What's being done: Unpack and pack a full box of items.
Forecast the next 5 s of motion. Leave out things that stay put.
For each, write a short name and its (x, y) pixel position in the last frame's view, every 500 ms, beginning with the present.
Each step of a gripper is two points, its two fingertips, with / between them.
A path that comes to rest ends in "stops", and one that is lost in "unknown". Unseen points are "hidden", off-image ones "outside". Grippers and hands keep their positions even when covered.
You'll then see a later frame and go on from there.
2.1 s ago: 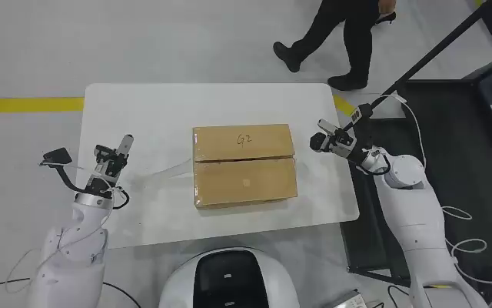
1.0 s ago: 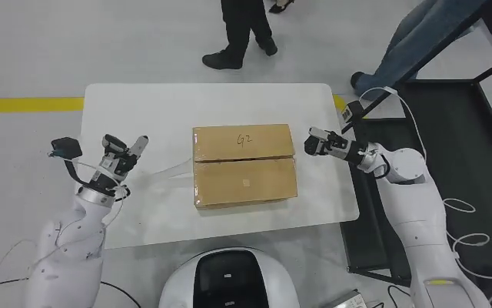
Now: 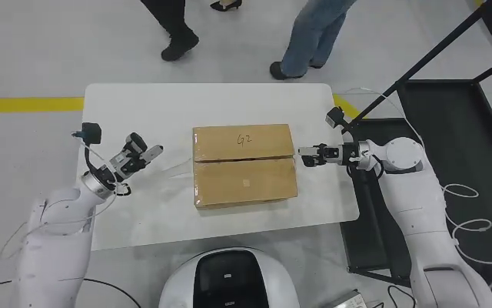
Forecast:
robot's left gripper: (145, 136)/(162, 150) (173, 143)/(175, 147) (175, 143)/(174, 144) (175, 143)/(174, 144) (175, 143)/(174, 144) (175, 143)/(174, 144) (175, 143)/(174, 144) (175, 143)/(174, 144) (177, 145)/(178, 146) (196, 165)/(193, 167) (198, 155)/(192, 148)
robot's right gripper: (300, 151)/(301, 157) (300, 151)/(301, 157) (300, 151)/(301, 157) (296, 157)/(298, 162) (290, 161)/(291, 167) (302, 164)/(293, 171) (289, 207)/(287, 204) (283, 209)/(286, 208) (294, 202)/(288, 200) (329, 183)/(303, 186) (334, 180)/(307, 186)

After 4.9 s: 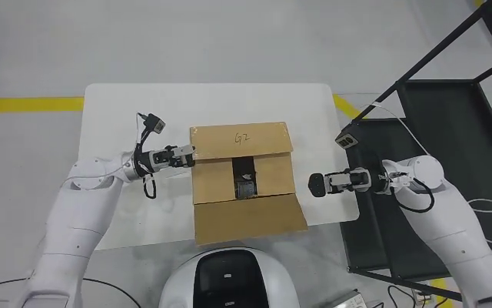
robot's left gripper: (197, 155)/(192, 149) (196, 131)/(180, 121) (199, 95)/(188, 83) (208, 127)/(200, 118) (213, 175)/(201, 163) (207, 159)/(193, 141) (215, 128)/(202, 105) (216, 113)/(210, 92) (215, 101)/(208, 77) (203, 102)/(211, 78) (195, 112)/(207, 90)
robot's right gripper: (333, 180)/(307, 186) (337, 177)/(309, 183) (340, 174)/(311, 180) stops

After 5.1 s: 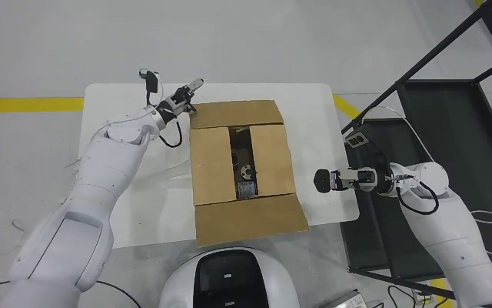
robot's left gripper: (194, 103)/(202, 80) (193, 101)/(187, 90) (160, 104)/(141, 95) (160, 106)/(141, 97) (160, 106)/(141, 97) (160, 106)/(141, 97) (163, 109)/(144, 99) (160, 134)/(136, 123) (160, 135)/(136, 125) (157, 142)/(147, 137) (155, 138)/(138, 131)
robot's right gripper: (342, 174)/(312, 181) (342, 174)/(312, 181) (319, 188)/(295, 193) (288, 192)/(285, 201) (277, 199)/(287, 206) (285, 200)/(287, 207) (274, 169)/(275, 182) (254, 158)/(262, 172) (254, 158)/(262, 172) (223, 161)/(240, 174) (213, 169)/(233, 181)

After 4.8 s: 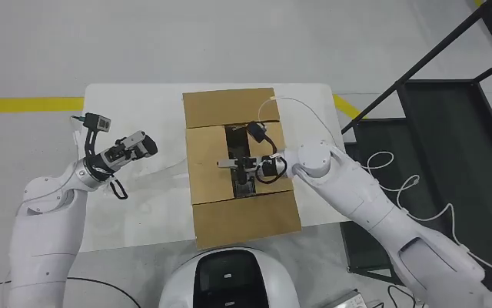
robot's left gripper: (157, 141)/(141, 134) (149, 130)/(130, 123) (152, 113)/(117, 107) (167, 116)/(153, 104) (158, 130)/(151, 115) (173, 136)/(172, 120) (181, 124)/(177, 114) (214, 127)/(218, 122) (223, 128)/(229, 122) (224, 129)/(231, 123) (248, 134)/(266, 128)
robot's right gripper: (218, 162)/(237, 176) (203, 177)/(217, 188) (172, 186)/(189, 187) (159, 192)/(179, 191) (218, 169)/(222, 175) (250, 162)/(247, 170) (257, 164)/(251, 172) (277, 160)/(263, 172) (279, 161)/(264, 175) (279, 161)/(264, 175) (296, 162)/(284, 179)

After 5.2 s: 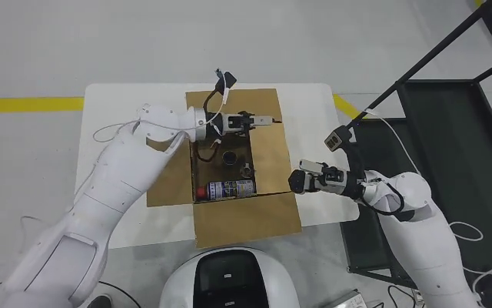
robot's left gripper: (253, 126)/(273, 121) (257, 135)/(279, 128) (249, 139)/(272, 133) (248, 141)/(271, 135) (274, 132)/(292, 126) (293, 140)/(309, 135) (279, 125)/(290, 122) (234, 109)/(233, 109) (189, 105)/(189, 108) (179, 103)/(179, 104) (174, 102)/(175, 102)
robot's right gripper: (302, 163)/(287, 180) (302, 165)/(288, 183) (301, 167)/(287, 185) (300, 169)/(285, 186) (297, 178)/(286, 193) (293, 164)/(283, 183) (332, 136)/(314, 158) (310, 138)/(308, 161) (291, 150)/(292, 171) (306, 139)/(298, 154) (295, 140)/(298, 158)

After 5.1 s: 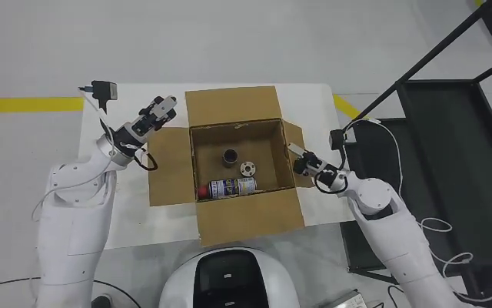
robot's left gripper: (173, 101)/(173, 101) (172, 102)/(172, 101) (157, 99)/(156, 95) (128, 107)/(116, 99) stops
robot's right gripper: (289, 144)/(293, 162) (286, 146)/(287, 164) (259, 145)/(272, 146) (243, 150)/(266, 144) (242, 150)/(265, 144) (221, 162)/(254, 141) (221, 163)/(254, 142) (214, 172)/(244, 149) (212, 170)/(236, 150) (213, 163)/(224, 154) (224, 161)/(237, 150)

